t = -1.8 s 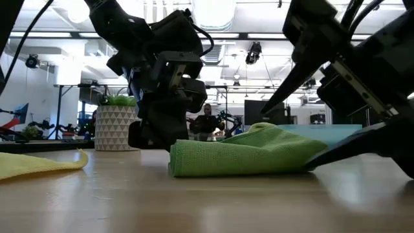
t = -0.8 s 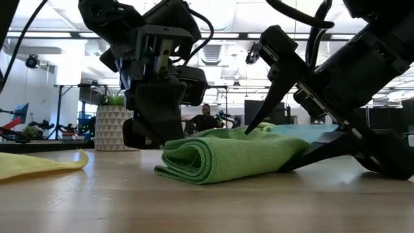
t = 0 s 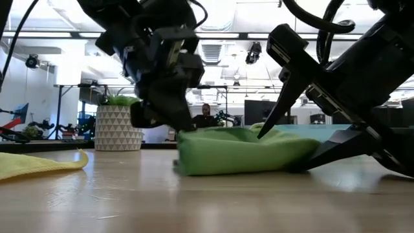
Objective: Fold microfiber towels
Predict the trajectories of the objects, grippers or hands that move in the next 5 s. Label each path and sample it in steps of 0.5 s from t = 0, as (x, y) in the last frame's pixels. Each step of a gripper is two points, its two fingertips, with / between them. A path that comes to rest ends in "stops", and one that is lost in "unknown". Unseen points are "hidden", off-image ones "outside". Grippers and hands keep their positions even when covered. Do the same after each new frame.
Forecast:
rolled green microfiber towel: (246, 152) (243, 152) (243, 152) (235, 149) (233, 149) (233, 149) (232, 149) (233, 150) (230, 148) stops
robot's left gripper: (191, 133)/(191, 133) (190, 138)/(195, 130) (216, 130)/(218, 120) (204, 167)/(204, 167) (201, 170)/(201, 170) (201, 171)/(201, 171) (203, 169)/(204, 169) stops
robot's right gripper: (269, 146)/(301, 178) (271, 145)/(304, 177) (271, 142)/(304, 174) (259, 138)/(292, 170) (228, 110)/(251, 141) (216, 79)/(246, 126) (223, 86)/(260, 133) (228, 119)/(274, 166) (207, 134)/(254, 186) (225, 153)/(259, 187) (238, 164)/(256, 181)

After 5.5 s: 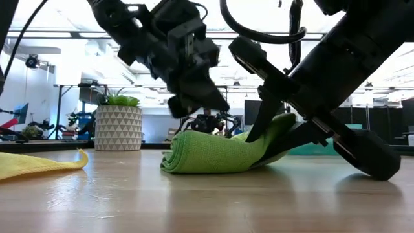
rolled green microfiber towel: (228, 149) (230, 131) (267, 80) (313, 97) (314, 109) (315, 119) (316, 125) (317, 131) (317, 133) (317, 134) (320, 135)
robot's left gripper: (227, 105)/(227, 105) (220, 67)/(221, 55) (202, 55)/(202, 40) (204, 59)/(204, 45) (208, 63)/(210, 50) (213, 67)/(216, 54) (214, 70)/(218, 57) (217, 67)/(220, 54) stops
robot's right gripper: (242, 160)/(247, 165) (235, 114)/(238, 118) (266, 68)/(268, 70) (313, 85)/(314, 87) (321, 96)/(323, 98) (308, 115)/(310, 116) (313, 134)/(316, 135) (312, 132)/(326, 137) (312, 112)/(337, 117) (310, 112)/(320, 113) (319, 123)/(319, 123)

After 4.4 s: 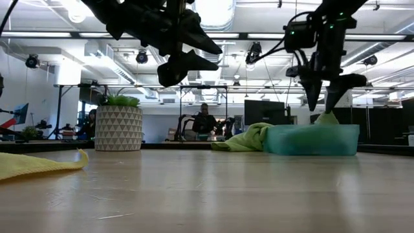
rolled green microfiber towel: (317, 134) (320, 135) (322, 136) (324, 136) (325, 137) (327, 139) stops
robot's left gripper: (216, 67)/(220, 54) (216, 67)/(220, 54) (216, 67)/(220, 54) (216, 67)/(220, 54) (216, 67)/(220, 55) (216, 67)/(220, 55) (216, 69)/(220, 56) (215, 71)/(219, 58) (213, 75)/(217, 63) (211, 78)/(215, 67) (212, 78)/(216, 67)
robot's right gripper: (313, 112)/(326, 114) (308, 114)/(309, 114) (332, 120)/(332, 120) (349, 133)/(349, 133) (340, 129)/(340, 129) (351, 125)/(351, 125) (347, 132)/(347, 132) (335, 136)/(335, 136) (312, 134)/(312, 134) (300, 127)/(300, 127) (340, 127)/(340, 127)

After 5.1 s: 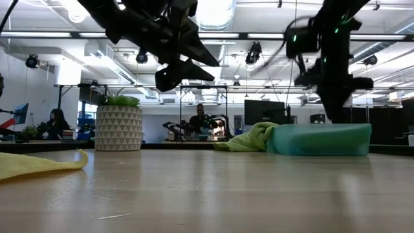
light green microfiber towel: (253, 138) (253, 138) (253, 138) (253, 138) (253, 138) (253, 138) (253, 137) (254, 133) (238, 115) (241, 104) (243, 99)
robot's left gripper: (213, 77)/(217, 66) (218, 49)/(220, 36) (184, 35)/(184, 22) (180, 29)/(180, 19) (180, 33)/(181, 23) (180, 34)/(181, 23) (180, 34)/(181, 23) (180, 34)/(181, 24) (186, 26)/(186, 17) (214, 26)/(215, 18) (225, 38)/(228, 32)
robot's right gripper: (332, 120)/(332, 120) (302, 52)/(302, 53) (284, 94)/(285, 95) (269, 113)/(281, 123) (270, 127)/(283, 137) (268, 125)/(277, 132) (265, 122)/(272, 128) (267, 121)/(267, 121) (251, 57)/(251, 57) (250, 16)/(250, 16) (245, 20)/(245, 20)

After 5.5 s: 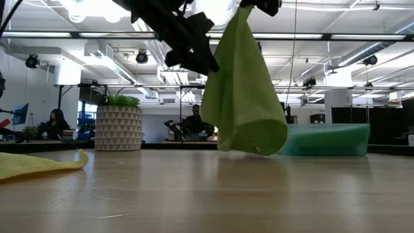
light green microfiber towel: (244, 95) (247, 80) (250, 77) (249, 79) (247, 79) (229, 73) (225, 108) (285, 99) (302, 84) (291, 66) (280, 47)
robot's left gripper: (209, 75)/(216, 71) (201, 92)/(207, 89) (217, 85)/(221, 80) (209, 98)/(210, 97) (173, 66)/(173, 66) outside (87, 18)/(87, 18) outside outside (231, 37)/(244, 25) (227, 54)/(234, 42)
robot's right gripper: (241, 7)/(241, 7) outside outside outside (279, 1)/(279, 1) outside outside outside outside outside outside

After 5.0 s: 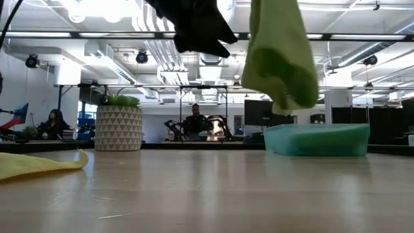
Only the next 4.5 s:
light green microfiber towel: (280, 47) (295, 47) (298, 48) (298, 50) (311, 49) (294, 57) (275, 65) (259, 29) hidden (388, 113)
robot's left gripper: (227, 54)/(234, 42) (244, 69)/(248, 54) (235, 60)/(235, 59) (242, 63)/(245, 50) (260, 84)/(262, 53) (252, 54)/(252, 53) outside outside outside (220, 41)/(220, 40)

